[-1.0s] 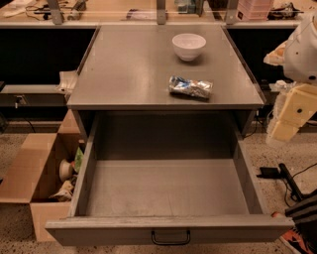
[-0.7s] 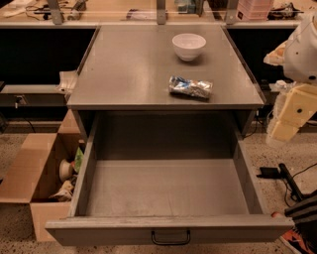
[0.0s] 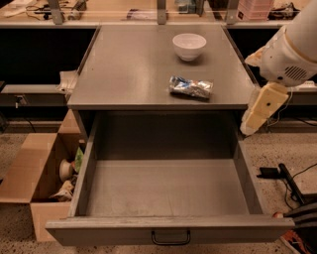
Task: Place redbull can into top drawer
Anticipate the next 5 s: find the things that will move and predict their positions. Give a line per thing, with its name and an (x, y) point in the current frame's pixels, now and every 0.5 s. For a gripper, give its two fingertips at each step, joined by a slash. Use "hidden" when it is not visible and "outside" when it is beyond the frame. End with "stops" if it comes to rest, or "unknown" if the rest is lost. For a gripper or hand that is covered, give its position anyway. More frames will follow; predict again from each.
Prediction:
robot gripper: (246, 132)/(246, 116) (233, 126)/(234, 110) (229, 122)/(230, 105) (218, 117)/(219, 100) (207, 113)/(209, 95) (196, 110)/(197, 92) (187, 110)/(188, 90) (185, 111)/(187, 91) (183, 109)/(186, 89) (182, 104)/(185, 90) (181, 97)/(183, 85)

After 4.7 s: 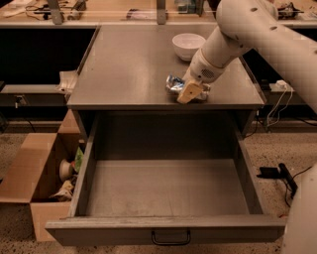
crushed silver and blue Red Bull can: (188, 88) (187, 81) (187, 82) (194, 95) (214, 123) (226, 145) (225, 153) (219, 158) (211, 163) (207, 166) (206, 169)
robot gripper: (181, 101)/(184, 90) (181, 95)/(183, 82) (181, 96)/(183, 83) (188, 108)/(190, 96) (208, 135)/(210, 123) (220, 157)/(222, 145) (220, 164)/(222, 154) (214, 169)/(216, 158) (206, 173)/(208, 163) (202, 177)/(204, 167) (202, 180)/(204, 166)

